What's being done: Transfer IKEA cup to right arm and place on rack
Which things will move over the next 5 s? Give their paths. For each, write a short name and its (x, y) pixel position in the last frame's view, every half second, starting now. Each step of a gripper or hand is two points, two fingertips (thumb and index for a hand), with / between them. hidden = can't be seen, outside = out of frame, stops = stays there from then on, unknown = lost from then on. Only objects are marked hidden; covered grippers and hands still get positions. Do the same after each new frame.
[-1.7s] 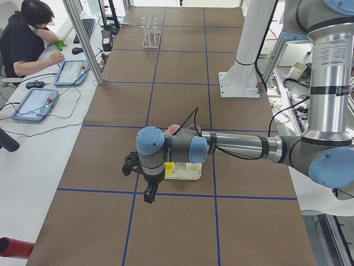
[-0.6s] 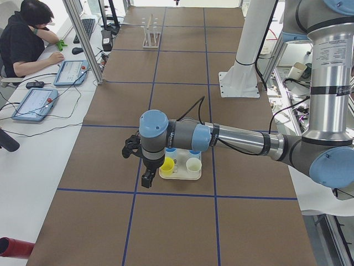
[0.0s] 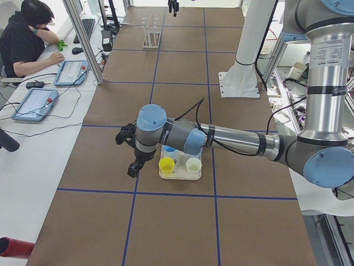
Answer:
hand on the right: (30, 27)/(28, 24) (25, 23)/(24, 20) (20, 20)/(20, 16) (30, 22)/(29, 19) (40, 25)/(37, 22) (32, 13)/(29, 10) (27, 4)/(25, 1) (28, 10)/(26, 8) (22, 26)/(20, 25) stops
robot's left gripper: (135, 175)/(148, 159) (141, 172)/(153, 156) (153, 182)/(162, 166) (161, 186)/(167, 169) (162, 182)/(167, 166) (163, 178)/(166, 169) (163, 174)/(165, 170) (164, 171)/(165, 170) (164, 169)/(164, 168) (161, 168)/(161, 167) (153, 155)/(153, 154)
robot's right gripper: (175, 17)/(171, 13) (175, 29)/(169, 26) (177, 39)/(171, 36) (178, 42)/(172, 39) (178, 43)/(172, 40) (178, 43)/(172, 40) (178, 44)/(172, 40) (178, 44)/(172, 40) (179, 46)/(172, 43) (178, 51)/(170, 48) (177, 60)/(167, 59)

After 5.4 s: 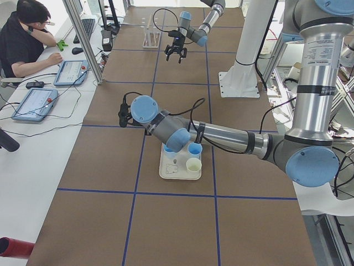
hand on the right: (24, 25)/(20, 22) (25, 27)/(22, 24) (27, 28)/(24, 25) stops
robot's left gripper: (151, 120)/(151, 120) (159, 91)/(159, 91) (161, 77)/(161, 76) (166, 72)/(166, 71) (172, 67)/(172, 67) (176, 67)/(176, 66) (179, 68)/(179, 68) stops
robot's right gripper: (180, 64)/(169, 61) (182, 67)/(170, 65) (183, 68)/(171, 65) (183, 67)/(171, 64) (185, 67)/(173, 64) (186, 68)/(174, 65) stops

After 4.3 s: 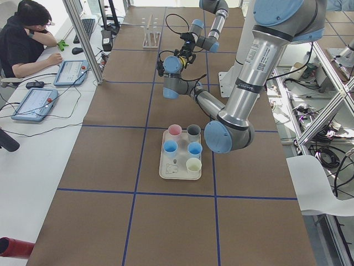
yellow cup: (179, 62) (179, 61) (178, 61) (176, 60) (165, 53) (154, 39) (144, 17) (137, 4) (135, 7) (136, 11) (137, 15)
robot's left gripper: (179, 69)/(179, 69) (180, 69)/(179, 69) (179, 73)/(178, 64) (173, 79)/(172, 64) (159, 89)/(160, 74) (141, 109)/(146, 95) (136, 122)/(143, 108) stops
robot's right gripper: (185, 68)/(176, 66) (185, 68)/(176, 65) (185, 68)/(176, 65) (180, 67)/(172, 64) (170, 62)/(162, 57) (158, 41)/(150, 35) (146, 15)/(139, 12) (139, 1)/(132, 1) (136, 3)/(130, 4) (138, 8)/(131, 9) (138, 13)/(132, 14)

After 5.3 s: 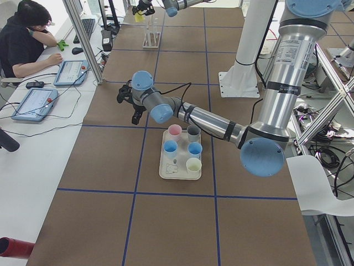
yellow cup: (139, 17) (141, 19) (142, 22) (143, 25) stops
robot's left gripper: (137, 122)/(144, 108) (137, 122)/(144, 108) (137, 123)/(144, 109) (137, 123)/(144, 109) (137, 123)/(144, 109) (138, 124)/(145, 110) (135, 136)/(144, 123) (138, 153)/(146, 138) (154, 156)/(160, 141) (165, 158)/(170, 144) (168, 158)/(171, 149)
robot's right gripper: (140, 13)/(134, 15) (142, 15)/(136, 17) (144, 17)/(138, 19) (144, 19)/(139, 21) (145, 19)/(138, 22) (144, 19)/(137, 21) (147, 23)/(137, 21) (155, 34)/(145, 28) (165, 46)/(156, 40) (168, 48)/(158, 43) (168, 48)/(159, 43)

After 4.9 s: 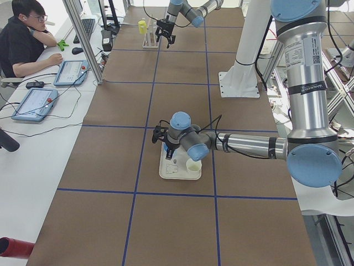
light blue cup: (170, 149) (169, 147) (168, 146) (162, 145) hidden hidden hidden hidden hidden hidden hidden
hand on the left: (59, 55)/(63, 58) (59, 55)/(63, 58) (59, 55)/(63, 58) (56, 54)/(60, 58) (38, 50)/(43, 53) outside outside outside outside outside outside
robot's left gripper: (168, 158)/(171, 147) (169, 154)/(170, 153) (167, 151)/(167, 150) (160, 145)/(160, 145) (158, 110)/(158, 109) (160, 84)/(160, 84) (165, 67)/(165, 67) (169, 61)/(169, 60) (172, 61)/(172, 61) (177, 63)/(177, 63) (176, 65)/(176, 65)
robot's right gripper: (168, 48)/(159, 43) (168, 49)/(159, 43) (170, 51)/(160, 45) (170, 58)/(160, 53) (171, 63)/(161, 59) (174, 64)/(164, 60) (177, 64)/(167, 60) (181, 65)/(170, 62) stops

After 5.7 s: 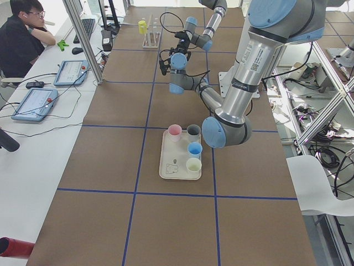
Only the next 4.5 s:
light blue cup: hidden hidden hidden hidden (159, 54) (156, 44) (149, 28) (142, 15) (137, 15) (135, 15)
robot's left gripper: (176, 66)/(176, 66) (176, 66)/(176, 66) (176, 69)/(174, 61) (168, 79)/(166, 65) (162, 92)/(164, 78) (155, 112)/(161, 99) (153, 117)/(159, 104) stops
robot's right gripper: (182, 66)/(172, 63) (182, 66)/(173, 64) (182, 66)/(173, 64) (177, 65)/(169, 62) (167, 61)/(159, 57) (159, 47)/(152, 43) (150, 24)/(143, 21) (141, 11)/(135, 11) (137, 7)/(131, 9) (135, 13)/(129, 14)

